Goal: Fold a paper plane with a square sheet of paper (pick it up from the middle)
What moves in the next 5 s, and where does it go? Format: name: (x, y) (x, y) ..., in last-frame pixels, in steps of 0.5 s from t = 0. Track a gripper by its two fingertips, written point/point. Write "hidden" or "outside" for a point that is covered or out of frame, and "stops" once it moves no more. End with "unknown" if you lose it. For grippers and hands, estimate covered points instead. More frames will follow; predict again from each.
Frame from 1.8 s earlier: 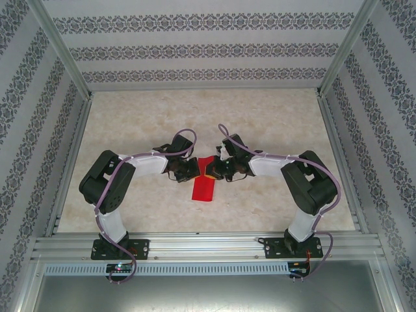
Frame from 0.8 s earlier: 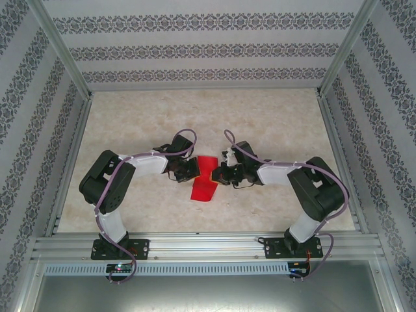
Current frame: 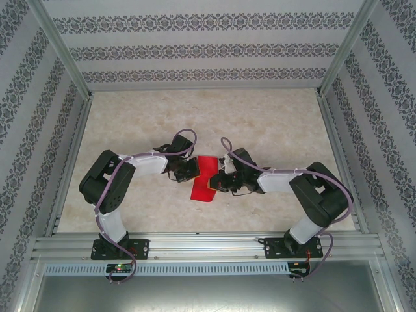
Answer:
robot's right gripper: (208, 186)/(208, 186) (209, 194)/(209, 194) (207, 201)/(207, 201) (206, 198)/(206, 198) (208, 194)/(209, 194) (210, 175)/(210, 175) (213, 179)/(213, 179) (211, 169)/(212, 169) (213, 172)/(213, 172) (213, 169)/(213, 170) (212, 158)/(212, 158)

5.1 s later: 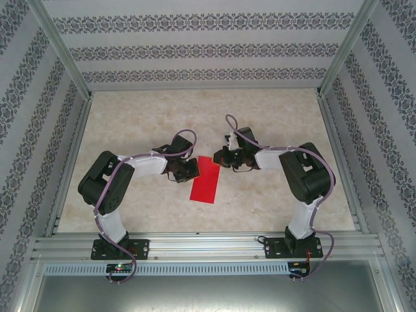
robot's right gripper: (212, 161)/(213, 161) (215, 158)/(215, 158) (216, 161)/(216, 161) (217, 158)/(217, 158) (217, 159)/(217, 159) (216, 157)/(217, 158) (213, 171)/(213, 171) (212, 174)/(213, 174) (207, 196)/(208, 196) (204, 203)/(205, 203) (213, 173)/(213, 173)

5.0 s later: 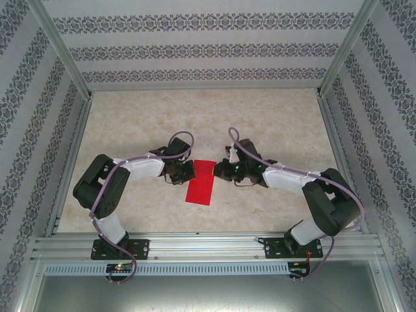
robot's right gripper: (212, 174)/(213, 174) (213, 172)/(214, 172) (210, 156)/(211, 156) (211, 162)/(212, 163) (202, 171)/(206, 172) (209, 185)/(213, 186) (213, 182)/(217, 183) stops

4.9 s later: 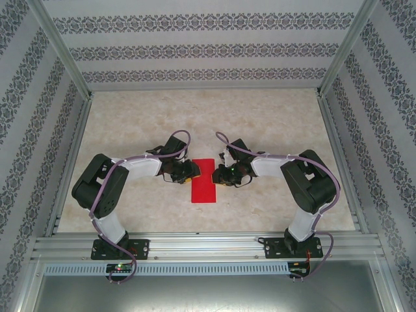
robot's left gripper: (193, 179)/(199, 175) (198, 177)/(201, 175) (199, 175)/(200, 175) (203, 168)/(204, 168) (202, 170)/(203, 170) (202, 171)/(202, 171) (202, 171)/(202, 171) (197, 171)/(202, 170) (179, 177)/(183, 175) (188, 188)/(191, 188) (194, 189)/(195, 188)
robot's right gripper: (213, 182)/(216, 183) (211, 181)/(216, 182) (216, 169)/(226, 169) (221, 175)/(232, 173) (192, 196)/(204, 186) (188, 197)/(198, 187) (193, 192)/(196, 190) (197, 191)/(197, 191) (199, 189)/(199, 189) (201, 187)/(201, 187) (206, 185)/(206, 185)

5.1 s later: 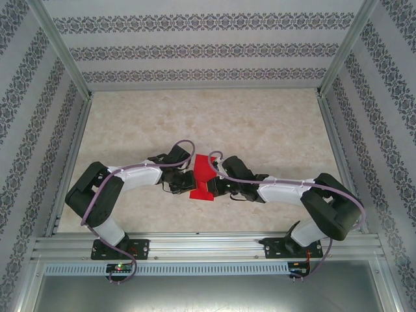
robot's right gripper: (208, 186)/(208, 186) (212, 181)/(212, 181) (212, 181)/(213, 181) (213, 180)/(213, 179) stops

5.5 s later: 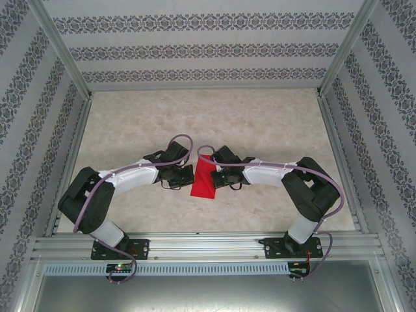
robot's left gripper: (192, 182)/(192, 182) (199, 176)/(200, 175) (202, 172)/(202, 172) (202, 172)/(202, 171) (202, 173)/(203, 173) (202, 177)/(202, 177) stops
robot's right gripper: (215, 180)/(216, 180) (215, 180)/(215, 180) (215, 180)/(215, 179) (215, 180)/(215, 179) (214, 179)/(215, 179) (214, 180)/(215, 179) (215, 177)/(221, 176) (211, 170)/(214, 170) (203, 181)/(204, 181) (202, 185)/(202, 186) (203, 189)/(205, 189)

